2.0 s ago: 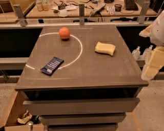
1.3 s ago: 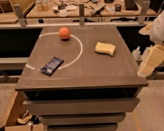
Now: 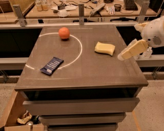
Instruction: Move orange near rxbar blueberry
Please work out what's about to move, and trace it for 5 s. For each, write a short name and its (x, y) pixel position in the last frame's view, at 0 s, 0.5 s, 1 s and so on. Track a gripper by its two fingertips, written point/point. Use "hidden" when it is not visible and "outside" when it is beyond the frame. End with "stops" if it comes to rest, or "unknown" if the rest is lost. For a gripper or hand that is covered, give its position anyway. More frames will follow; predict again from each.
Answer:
robot gripper: (120, 57)/(135, 26) (115, 56)/(131, 27) (105, 52)/(124, 27) (96, 48)/(114, 26) (84, 42)/(101, 25) (82, 41)/(101, 25) (80, 40)/(99, 25) (76, 38)/(92, 24) (71, 37)/(86, 23) (66, 38)/(80, 24) (62, 39)/(75, 25)

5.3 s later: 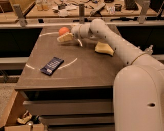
orange: (64, 33) (66, 32) (68, 31) (69, 31) (66, 31) (63, 32) (57, 39) (56, 42) (56, 44) (56, 47) (56, 49)
robot gripper: (58, 40)/(71, 26) (61, 37)/(71, 25) (63, 35)/(70, 25) (64, 34)/(69, 26) (61, 34)/(67, 25) (57, 35)/(63, 26) (51, 42)/(58, 32) (49, 45)/(57, 35) (50, 48)/(57, 38) (49, 51)/(57, 40) (49, 53)/(57, 42)

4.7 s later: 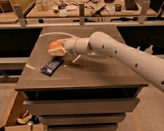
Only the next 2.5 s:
robot gripper: (49, 52)/(57, 41) (50, 53)/(57, 43) (49, 56)/(59, 41) (49, 58)/(64, 38) (54, 59)/(70, 36) (58, 59)/(75, 35)

